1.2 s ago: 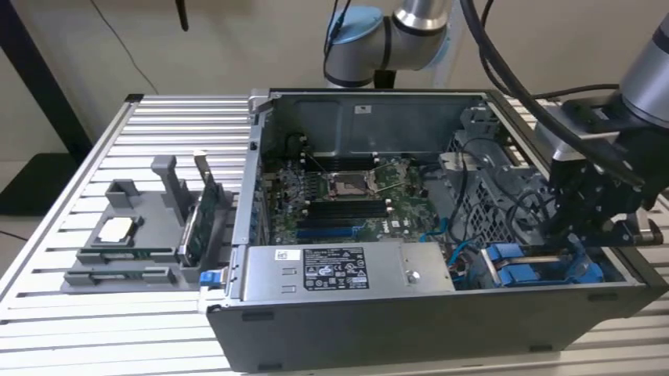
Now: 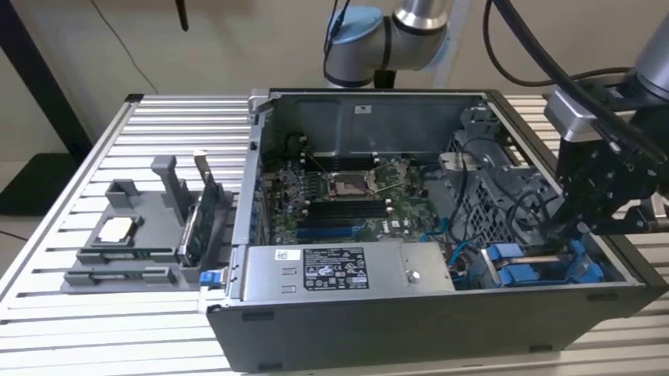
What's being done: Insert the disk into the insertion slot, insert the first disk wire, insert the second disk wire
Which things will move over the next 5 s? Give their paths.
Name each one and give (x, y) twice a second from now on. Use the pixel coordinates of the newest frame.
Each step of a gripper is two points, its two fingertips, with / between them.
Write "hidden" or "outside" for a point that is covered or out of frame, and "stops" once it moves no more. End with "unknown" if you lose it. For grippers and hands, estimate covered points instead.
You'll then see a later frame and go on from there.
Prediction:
gripper: (561, 222)/(569, 235) (563, 219)/(572, 232) (566, 216)/(575, 228) (569, 212)/(577, 225) (571, 209)/(580, 222) (573, 206)/(583, 219) (576, 203)/(585, 216) (577, 203)/(586, 215) (578, 203)/(587, 215) (581, 203)/(590, 215) (584, 202)/(594, 215)

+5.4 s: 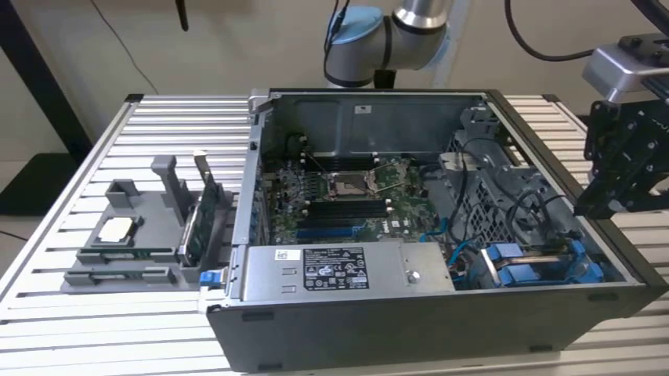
gripper: (588, 202)/(597, 215) (592, 202)/(601, 215) (595, 202)/(605, 215) (599, 202)/(609, 215) (602, 202)/(612, 215) (604, 202)/(615, 215) (606, 202)/(616, 215) (606, 202)/(616, 215) (606, 202)/(617, 215) (601, 199)/(611, 211) (591, 198)/(600, 210)

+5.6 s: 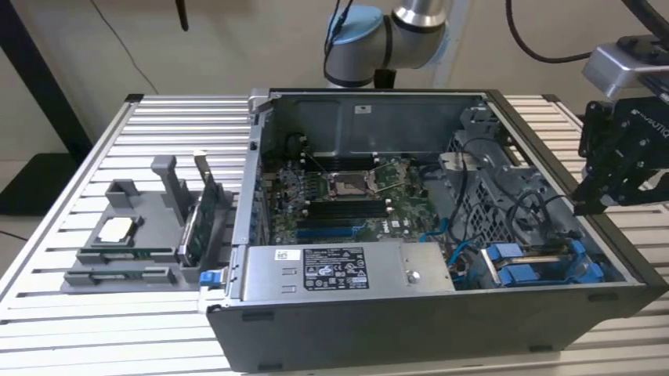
black disk wire connector: (580, 210) (580, 210) (579, 209) (578, 208) (578, 208) (578, 207) (578, 207) (575, 205) (573, 204) (568, 204) (558, 204)
gripper: (580, 199)/(589, 211) (576, 200)/(584, 212) (576, 201)/(584, 211) (578, 203)/(582, 209) (578, 204)/(582, 208) (578, 204)/(582, 208) (579, 203)/(582, 208) (578, 202)/(581, 206) (575, 200)/(578, 205) (570, 199)/(573, 203) (558, 199)/(561, 204)

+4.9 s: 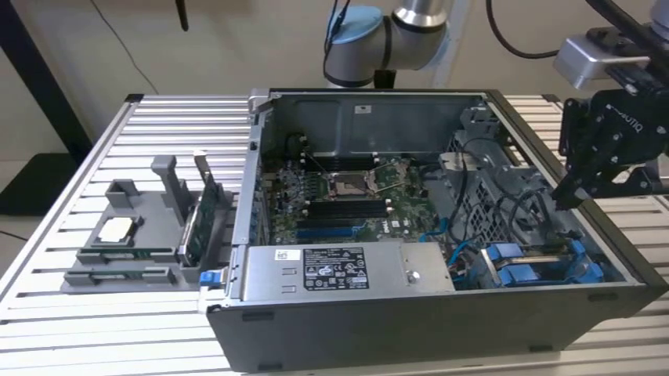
black disk wire connector: (561, 204) (544, 204) (533, 205) (526, 206) (525, 206) (525, 206) (525, 207) (525, 208) (527, 211) (530, 214) (531, 216)
gripper: (561, 199)/(563, 204) (544, 200)/(546, 205) (532, 201)/(535, 205) (528, 202)/(531, 206) (528, 202)/(530, 207) (527, 202)/(530, 207) (527, 202)/(530, 207) (527, 204)/(530, 208) (530, 206)/(532, 211) (532, 210)/(535, 214) (534, 212)/(536, 217)

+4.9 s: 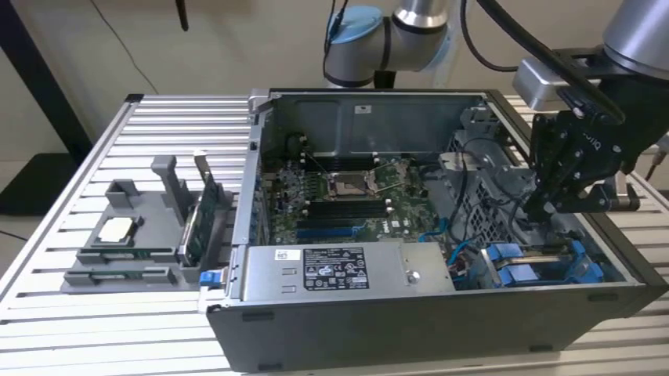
black disk wire connector: (531, 215) (533, 218) (534, 219) (535, 220) (535, 222) (535, 226) (535, 227) stops
gripper: (533, 212)/(536, 216) (535, 214)/(538, 218) (537, 216)/(540, 220) (539, 217)/(541, 222) (539, 219)/(541, 223) (538, 222)/(541, 227) (538, 225)/(540, 229) stops

